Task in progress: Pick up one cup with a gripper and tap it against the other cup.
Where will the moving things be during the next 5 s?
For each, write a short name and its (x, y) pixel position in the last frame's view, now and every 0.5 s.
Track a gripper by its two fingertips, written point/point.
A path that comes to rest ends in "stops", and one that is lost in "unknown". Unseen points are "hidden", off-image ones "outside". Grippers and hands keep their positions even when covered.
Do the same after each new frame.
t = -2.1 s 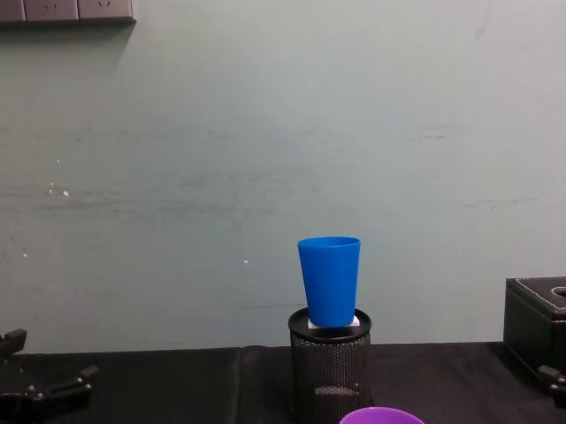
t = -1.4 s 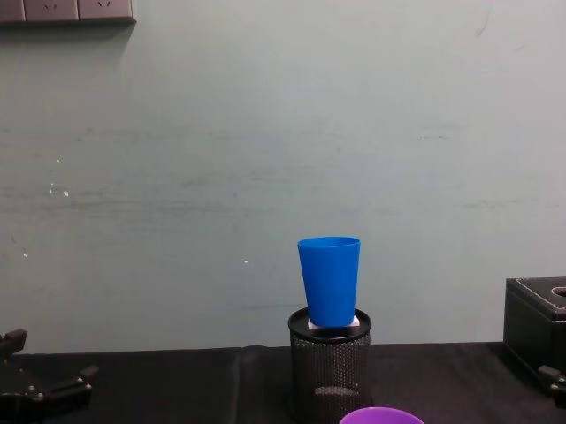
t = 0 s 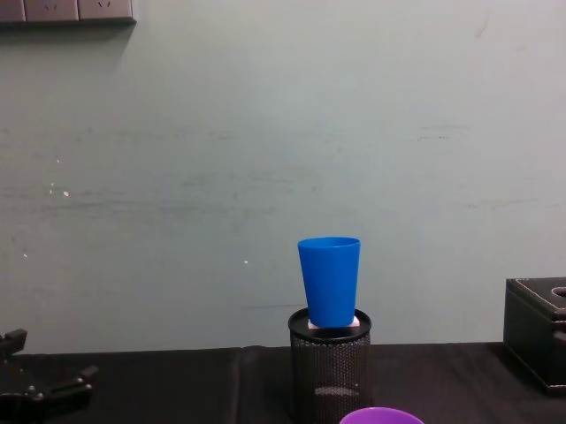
purple plastic cup: (379, 422) (379, 422) (379, 422) (379, 422) (379, 422) (379, 422) (379, 422) (378, 422) (374, 419) (363, 373) (348, 298)
robot's right gripper: (559, 346)/outside outside outside outside outside outside/(399, 419) outside/(391, 422) outside outside (335, 363)/(363, 331) (323, 266)/(350, 244)

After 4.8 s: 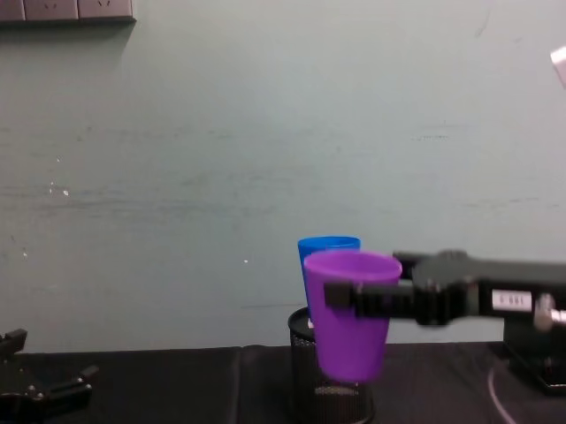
purple plastic cup: (351, 314) (342, 274) (339, 276) (340, 276) (340, 275) (340, 275) (340, 275) (340, 275) (340, 275) (338, 276) (332, 290)
robot's right gripper: (327, 292)/(355, 267) (317, 250)/(345, 230) (313, 253)/(340, 231) (314, 252)/(341, 230) (315, 251)/(341, 230) (315, 251)/(341, 230) (315, 251)/(341, 230) (315, 251)/(341, 230) (315, 251)/(341, 230) (315, 251)/(341, 230) (308, 272)/(335, 253)

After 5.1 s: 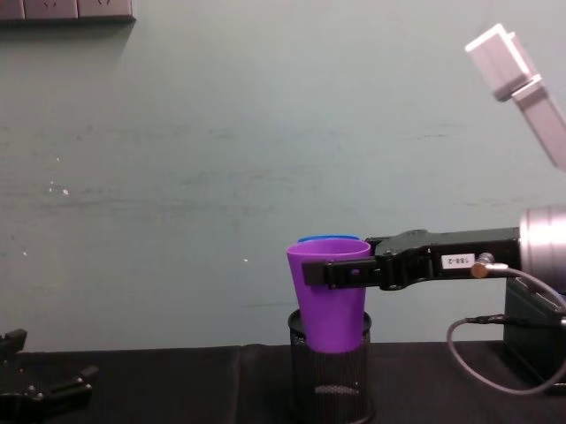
purple plastic cup: (330, 294) (330, 292) (334, 284) (335, 279) stops
robot's right gripper: (304, 274)/(332, 256) (307, 272)/(336, 257) (311, 264)/(340, 250) (310, 259)/(340, 247) (313, 253)/(342, 242) stops

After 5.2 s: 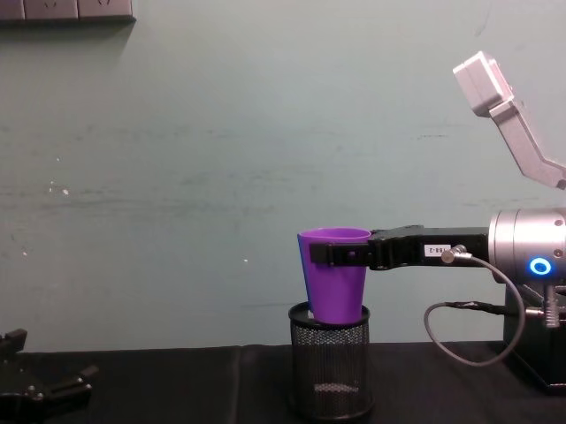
purple plastic cup: (335, 275) (335, 275) (329, 278) (323, 282) (336, 309) (362, 366) (366, 390) (369, 405) (371, 420) stops
robot's right gripper: (313, 253)/(343, 242) (313, 253)/(343, 242) (313, 253)/(343, 242) (302, 259)/(331, 247) (315, 282)/(345, 266) (335, 347)/(367, 321) (342, 417)/(374, 384) outside/(370, 411) outside/(376, 414) outside/(378, 410) outside/(382, 407)

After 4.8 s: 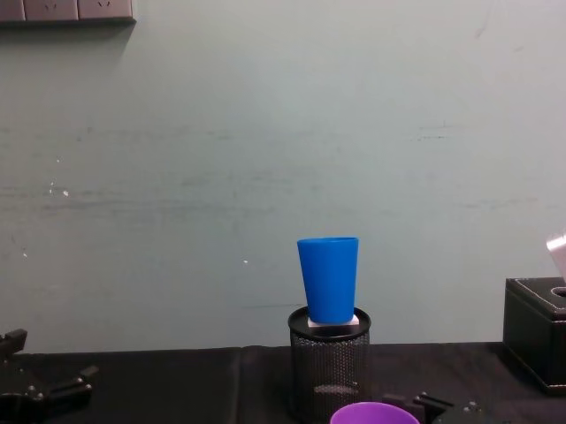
robot's right gripper: outside/(382, 407) outside/(381, 381) (419, 344)/(475, 318) (453, 376)/(517, 352) (446, 390)/(508, 364) stops

